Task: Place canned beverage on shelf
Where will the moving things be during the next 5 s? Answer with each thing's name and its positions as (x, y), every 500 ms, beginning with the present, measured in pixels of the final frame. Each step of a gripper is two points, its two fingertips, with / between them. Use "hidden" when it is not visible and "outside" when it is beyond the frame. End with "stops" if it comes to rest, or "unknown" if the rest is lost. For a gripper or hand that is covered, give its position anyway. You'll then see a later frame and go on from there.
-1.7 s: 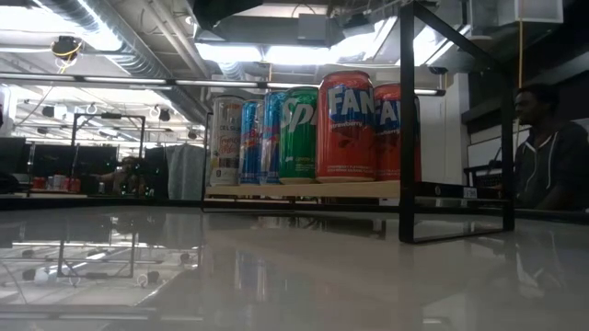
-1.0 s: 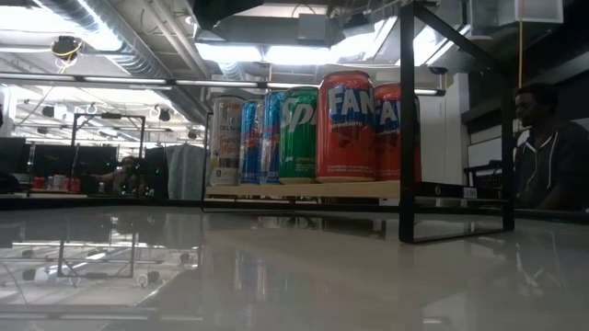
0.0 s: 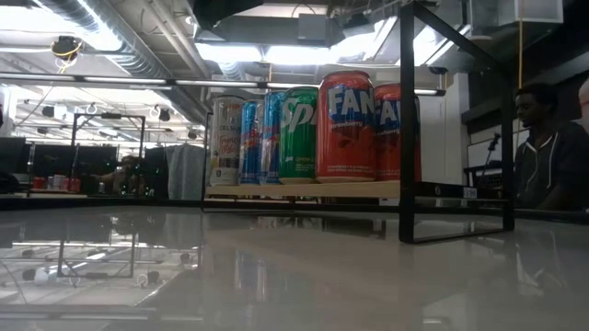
green Sprite can: hidden hidden hidden (547, 0) (509, 0) (457, 0) (424, 1) (402, 8) (395, 26) (397, 55) (395, 57)
robot's right gripper: outside outside outside outside outside outside outside outside outside/(380, 20) (420, 25)/(377, 48) (411, 28)/(372, 51)

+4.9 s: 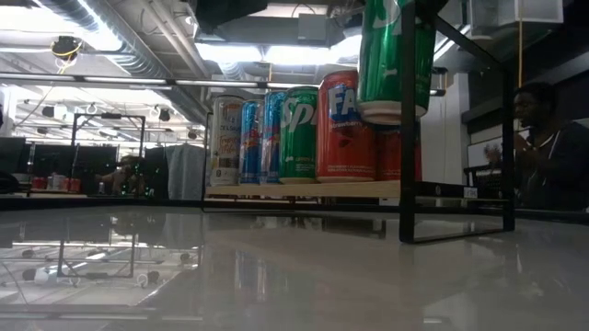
green Sprite can: (397, 56) (387, 63) (396, 66) (398, 72) (396, 86) (394, 107) (395, 113) stops
robot's left gripper: (267, 3)/outside (282, 31)/outside (288, 39)/outside (287, 37)/outside (287, 38)/outside (287, 38)/outside (287, 40)/outside (287, 40)/outside (287, 40)/outside (290, 18)/outside (288, 8)/outside
robot's right gripper: (417, 26)/(375, 49) (395, 35)/(369, 61) (397, 41)/(385, 68) (391, 39)/(393, 69) (386, 58)/(392, 84) (383, 81)/(389, 101) (386, 88)/(391, 108) (386, 84)/(392, 111) (392, 48)/(397, 85) outside/(485, 23) outside

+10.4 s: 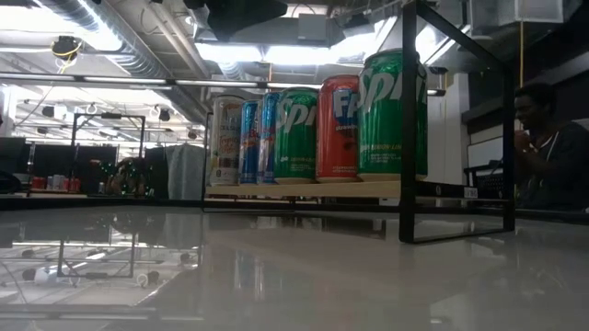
robot's left gripper: (287, 9)/outside (287, 9)/outside (287, 9)/outside (287, 9)/outside (287, 9)/outside (287, 9)/outside (287, 9)/outside (287, 9)/outside outside outside (174, 12)/outside

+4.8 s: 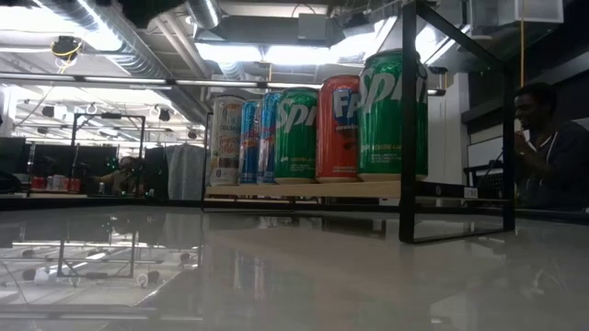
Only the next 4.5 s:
red Fanta can: hidden hidden hidden (458, 29) (468, 67) (463, 94) (458, 118) (458, 130) stops
robot's left gripper: outside (158, 28)/outside (152, 45)/(125, 17) (155, 65)/(128, 42) stops
robot's right gripper: outside outside outside outside/(454, 9) (476, 33)/(459, 54) (472, 59)/(456, 78) (465, 83)/(449, 99) (463, 94)/(448, 111) (460, 92)/(444, 110) (460, 90)/(441, 111)

